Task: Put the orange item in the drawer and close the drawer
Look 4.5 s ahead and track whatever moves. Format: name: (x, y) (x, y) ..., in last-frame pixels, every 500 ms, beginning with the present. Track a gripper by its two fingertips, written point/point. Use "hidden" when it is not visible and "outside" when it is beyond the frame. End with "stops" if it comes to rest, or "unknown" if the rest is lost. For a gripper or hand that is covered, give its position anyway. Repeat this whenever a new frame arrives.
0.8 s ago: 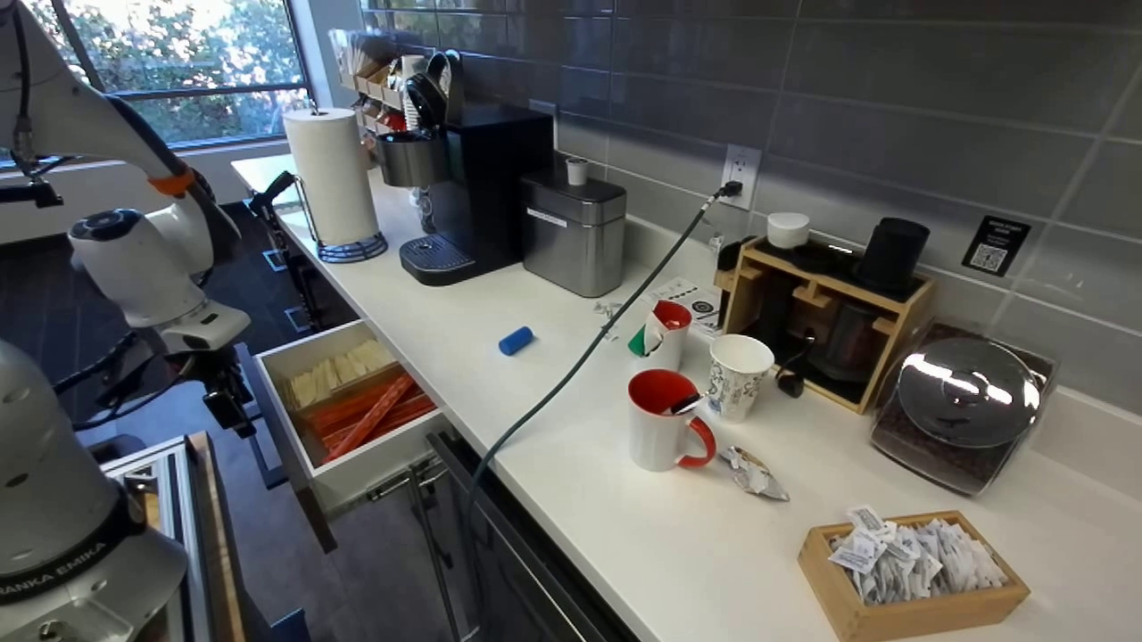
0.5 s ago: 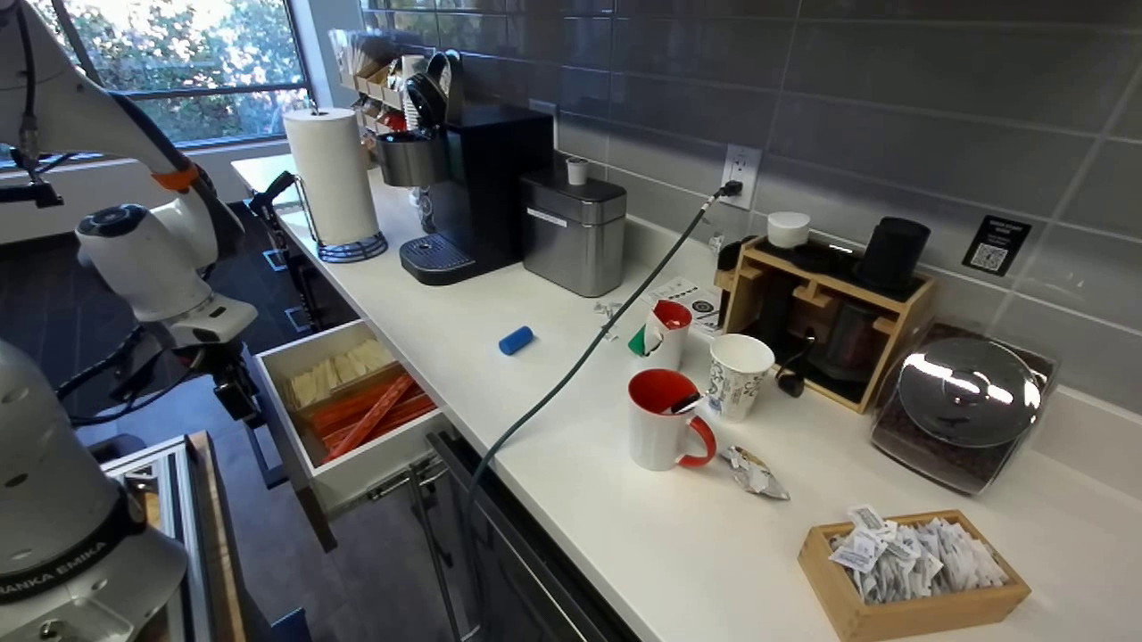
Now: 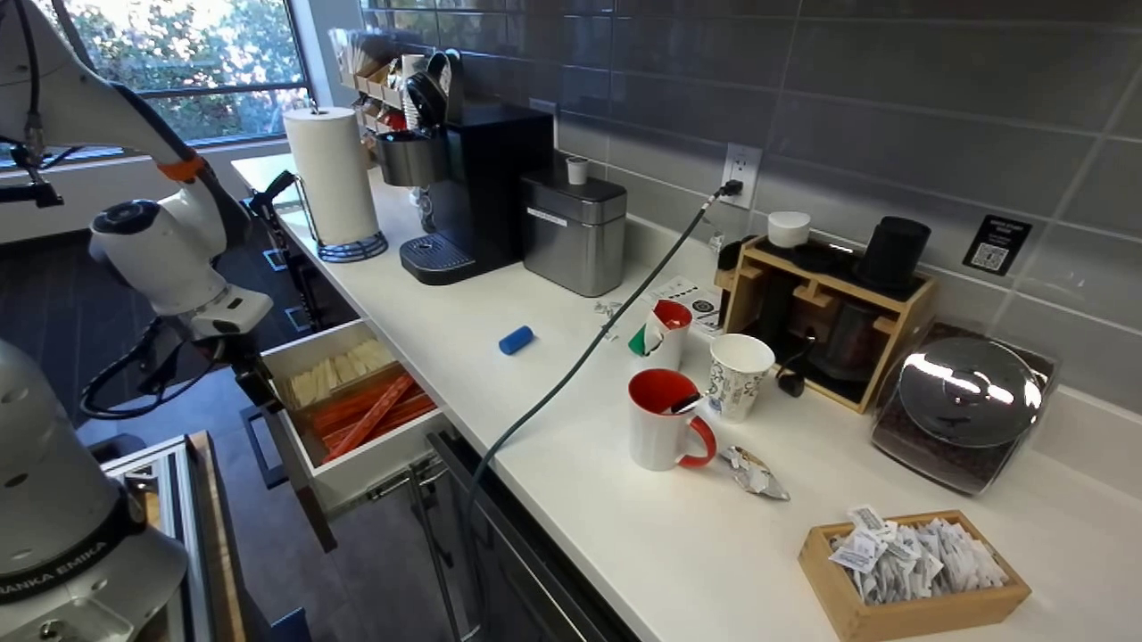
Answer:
white drawer with dark front: (350, 408) (350, 408) (350, 408) (350, 408) (350, 408) (352, 408) (378, 399) (419, 383) (441, 374) (441, 374)
gripper: (280, 408)/(268, 380) (247, 407)/(235, 378) (220, 445)/(209, 415) (239, 440)/(236, 410) (249, 438)/(247, 408) (258, 434)/(253, 405) (292, 417)/(286, 390) (351, 391)/(346, 364) (311, 431)/(308, 403) (261, 400)/(253, 372)

